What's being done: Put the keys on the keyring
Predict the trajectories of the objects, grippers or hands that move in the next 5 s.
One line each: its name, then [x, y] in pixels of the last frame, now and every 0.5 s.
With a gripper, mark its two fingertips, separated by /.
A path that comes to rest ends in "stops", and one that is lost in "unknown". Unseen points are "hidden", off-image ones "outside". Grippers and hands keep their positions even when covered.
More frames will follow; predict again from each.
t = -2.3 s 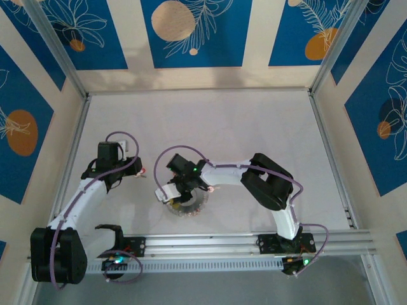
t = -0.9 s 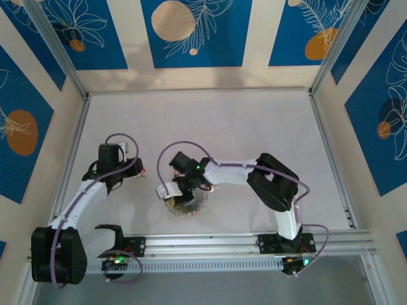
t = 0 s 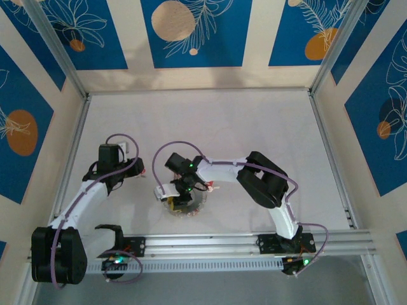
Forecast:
large metal keyring with tagged keys: [187, 198] [187, 198] [187, 198] [188, 198] [188, 198] [188, 198] [187, 198] [186, 198] [185, 198] [186, 196] [193, 187]
robot's left gripper: [130, 166]/[140, 163] [130, 166]/[140, 163] [129, 166]/[139, 163] [130, 166]/[139, 163] [130, 167]/[140, 164] [130, 167]/[140, 164] [130, 167]/[140, 164] [130, 167]/[140, 164] [130, 167]/[139, 164] [130, 166]/[140, 163] [150, 153]/[158, 154]
robot's right gripper: [173, 209]/[170, 202] [170, 208]/[167, 201] [170, 209]/[168, 205] [174, 209]/[172, 206] [175, 206]/[172, 201] [173, 205]/[170, 199] [174, 207]/[170, 202] [172, 206]/[169, 202] [170, 206]/[168, 203] [168, 204]/[168, 203] [183, 184]/[183, 183]

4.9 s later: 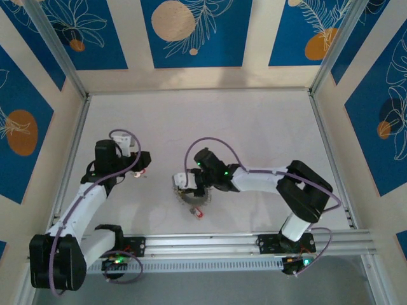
large metal keyring with tagged keys: [193, 189] [195, 177] [203, 181] [205, 184] [207, 183] [209, 185] [210, 185] [211, 183] stops
robot's left gripper: [142, 155]/[150, 155] [179, 158]/[183, 166] [196, 165]/[198, 175] [202, 168]/[203, 177] [205, 171]/[205, 180] [202, 167]/[203, 175] [207, 169]/[207, 174] [210, 175]/[210, 181] [211, 173]/[211, 179] [205, 170]/[205, 174] [205, 174]/[205, 176]
robot's right gripper: [178, 189]/[178, 189] [199, 166]/[199, 166] [206, 169]/[206, 169] [209, 173]/[209, 173] [211, 173]/[211, 172] [216, 174]/[216, 173] [218, 173]/[218, 173] [216, 173]/[216, 172] [215, 172]/[215, 172] [213, 172]/[213, 172] [212, 169]/[212, 169]

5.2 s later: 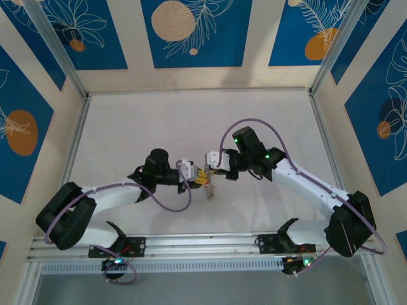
robot's left gripper: [207, 178]/[207, 181] [205, 189]/[206, 195] [202, 168]/[205, 177] [206, 169]/[208, 178] [202, 174]/[204, 182] [201, 179]/[203, 188] [202, 172]/[205, 182] [202, 169]/[205, 180] [201, 167]/[204, 177] [203, 173]/[204, 181] [196, 171]/[199, 182]

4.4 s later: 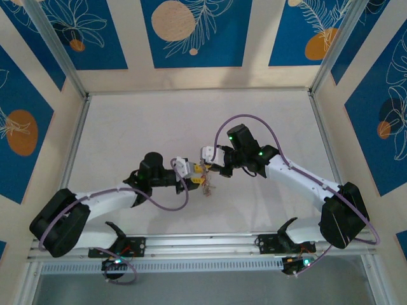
robot's left gripper: [203, 171]/[204, 179] [199, 175]/[201, 185] [199, 170]/[202, 179] [200, 168]/[203, 178] [200, 164]/[203, 175] [200, 161]/[203, 171] [204, 164]/[205, 173] [205, 170]/[205, 175] [207, 181]/[207, 188] [202, 169]/[205, 179] [207, 173]/[208, 179]

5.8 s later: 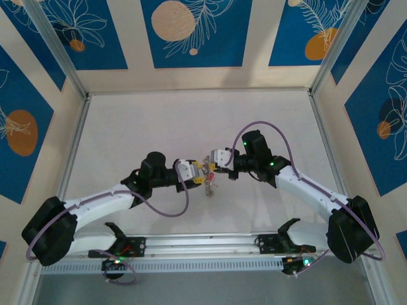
robot's left gripper: [202, 168]/[205, 178] [206, 165]/[207, 173] [207, 168]/[207, 168] [204, 165]/[204, 165] [206, 168]/[206, 168] [206, 167]/[206, 167] [200, 163]/[202, 172] [200, 167]/[201, 176] [204, 173]/[204, 173] [204, 171]/[204, 171] [206, 170]/[206, 170]
robot's right gripper: [210, 165]/[210, 165] [209, 167]/[209, 167] [209, 168]/[209, 168] [212, 172]/[212, 167] [210, 169]/[210, 164] [208, 168]/[208, 167] [207, 172]/[207, 171] stops

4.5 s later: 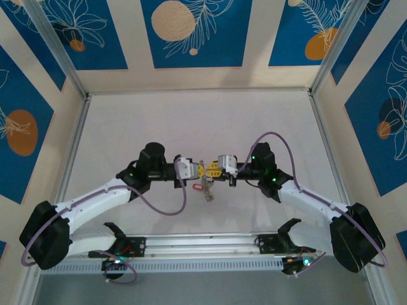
key with red tag: hidden hidden hidden [140, 173] [140, 173] [140, 173] [140, 173] [140, 173] [139, 173] [162, 154] [179, 159]
robot's left gripper: [204, 171]/[204, 171] [206, 170]/[206, 170] [201, 155]/[205, 177] [162, 137]/[182, 150] [133, 165]/[151, 155] [132, 177]/[141, 170] [131, 176]/[137, 171] [132, 175]/[137, 170] [134, 172]/[134, 172] [147, 160]/[147, 160] [183, 157]/[183, 157]

